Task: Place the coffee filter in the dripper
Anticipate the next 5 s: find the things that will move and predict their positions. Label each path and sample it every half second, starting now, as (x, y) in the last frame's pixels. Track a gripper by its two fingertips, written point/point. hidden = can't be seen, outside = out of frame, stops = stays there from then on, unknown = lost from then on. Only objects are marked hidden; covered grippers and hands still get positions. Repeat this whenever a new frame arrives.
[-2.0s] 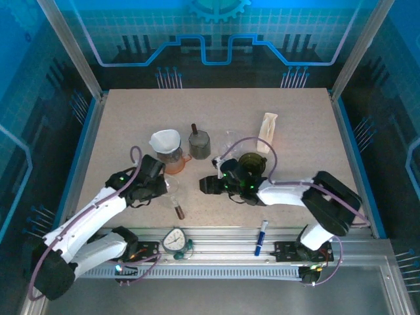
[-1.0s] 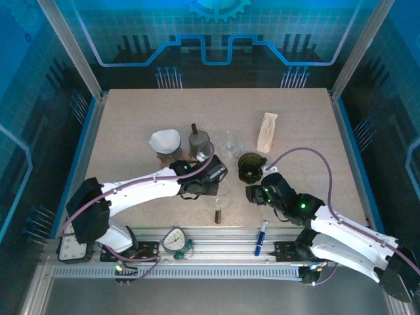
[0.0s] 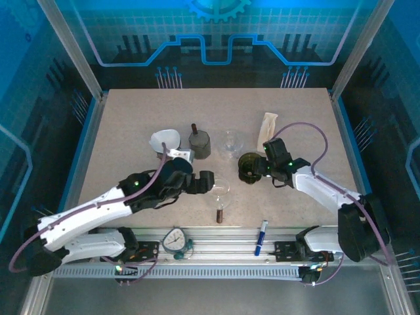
dark green dripper: (251, 167) (251, 167) (238, 173) (225, 179) (216, 182) (218, 181) stops
robot's left gripper: (187, 176)/(211, 177) (172, 181)/(194, 180) (170, 181)/(192, 181) (165, 181)/(187, 180) stops
robot's right gripper: (257, 165)/(269, 167) (261, 163)/(261, 164) (258, 160)/(258, 160) (224, 173)/(225, 172) (224, 175)/(225, 174) (226, 171)/(228, 171) (220, 175)/(233, 173) (242, 153)/(257, 152) (260, 137)/(269, 138) (257, 125)/(264, 126) (257, 123)/(264, 124)

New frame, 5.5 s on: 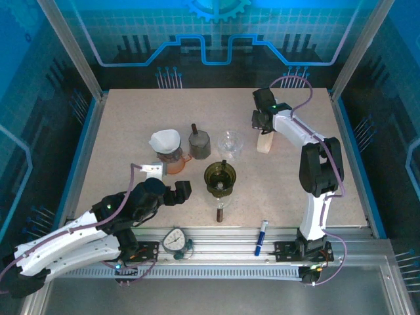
white paper coffee filter: hidden hidden hidden (261, 139) (244, 159) (229, 175) (222, 175) stops
robot's left gripper: (165, 183)/(188, 183) (166, 183)/(188, 183) (166, 183)/(188, 183) (167, 181)/(189, 181) (166, 182)/(189, 181) (168, 180)/(191, 180) (169, 181)/(192, 181) (170, 182)/(193, 182) (172, 182)/(194, 182) (190, 170)/(213, 172) (201, 172)/(217, 175)
robot's right gripper: (261, 124)/(264, 124) (263, 124)/(263, 124) (265, 120)/(265, 120) (264, 126)/(264, 126) (249, 160)/(249, 160) (233, 170)/(233, 170) (219, 173)/(219, 173) (217, 176)/(217, 176) (213, 180)/(222, 171) (225, 176)/(240, 165) (234, 175)/(249, 166)

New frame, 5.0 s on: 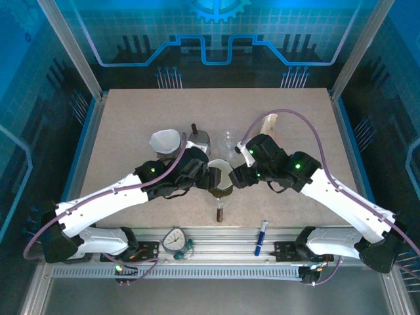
robot's left gripper: (201, 172)/(217, 175) (201, 175)/(210, 176) (194, 174)/(208, 175) (201, 172)/(209, 173) (203, 175)/(208, 175) (203, 177)/(208, 177) (199, 170)/(210, 170) stops
robot's right gripper: (234, 175)/(249, 166) (227, 173)/(242, 164) (225, 172)/(239, 163) (225, 171)/(240, 163) (223, 174)/(237, 166) (222, 175)/(237, 167) (222, 175)/(236, 167) (222, 175)/(236, 167) (222, 173)/(237, 165) (229, 173)/(244, 166) (229, 173)/(244, 166)

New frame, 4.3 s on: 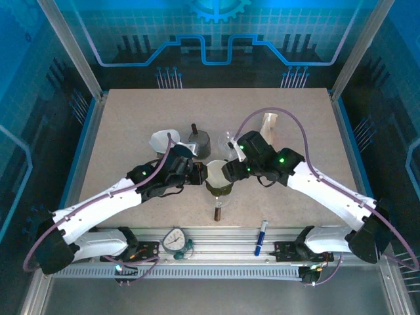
robot's left gripper: (205, 171)/(207, 171) (205, 171)/(208, 171) (201, 169)/(212, 169) (206, 171)/(209, 171) (205, 171)/(211, 171) (200, 168)/(211, 168) (194, 166)/(207, 166) (177, 167)/(198, 166) (170, 175)/(190, 173) (170, 178)/(189, 176) (169, 179)/(189, 177)
robot's right gripper: (227, 170)/(242, 162) (229, 173)/(244, 166) (229, 173)/(244, 166) (229, 173)/(244, 166) (229, 173)/(244, 166) (228, 172)/(245, 164) (230, 164)/(248, 156) (248, 157)/(266, 153) (227, 140)/(241, 137) (207, 128)/(218, 124) (198, 132)/(206, 129)

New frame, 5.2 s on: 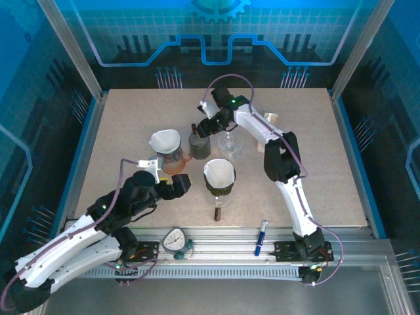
grey glass pitcher with brown handle: (199, 144) (198, 142) (194, 136) (217, 131) (253, 141) (268, 180) stops
robot's left gripper: (169, 179)/(189, 177) (169, 179)/(188, 177) (169, 180)/(188, 177) (169, 180)/(188, 177) (168, 182)/(187, 178) (168, 181)/(187, 177) (168, 181)/(187, 177) (167, 182)/(186, 178) (162, 183)/(182, 178) (154, 179)/(174, 174) (152, 179)/(173, 174)
robot's right gripper: (199, 135)/(206, 132) (202, 134)/(203, 133) (203, 128)/(203, 128) (225, 104)/(225, 104) (267, 135)/(267, 135) (281, 174)/(281, 174) (277, 176)/(282, 176) (269, 169)/(283, 169) (248, 205)/(262, 199) (233, 211)/(245, 204) (223, 207)/(234, 201)

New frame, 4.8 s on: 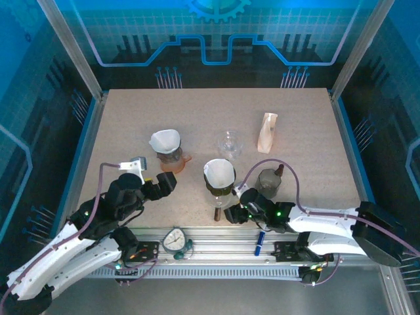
clear glass server with wooden handle: (219, 194) (217, 192) (211, 177) (205, 160) (203, 156) stops
dark green dripper: (219, 178) (216, 176) (211, 161) (204, 144) (203, 140) stops
white paper coffee filter: (219, 173) (215, 171) (210, 156) (203, 138) (203, 133) stops
grey glass pitcher with brown handle: (268, 182) (268, 182) (268, 182) (268, 182) (268, 182) (268, 182) (267, 182) (266, 182) (250, 189) (232, 198) (230, 199)
robot's right gripper: (227, 210)/(237, 203) (221, 204)/(231, 198) (214, 190)/(225, 185) (208, 173)/(218, 170) (206, 173)/(217, 170) (219, 180)/(232, 177) (255, 177)/(268, 175) (255, 181)/(261, 179) (240, 190)/(240, 190) (223, 200)/(223, 200) (216, 200)/(226, 193)

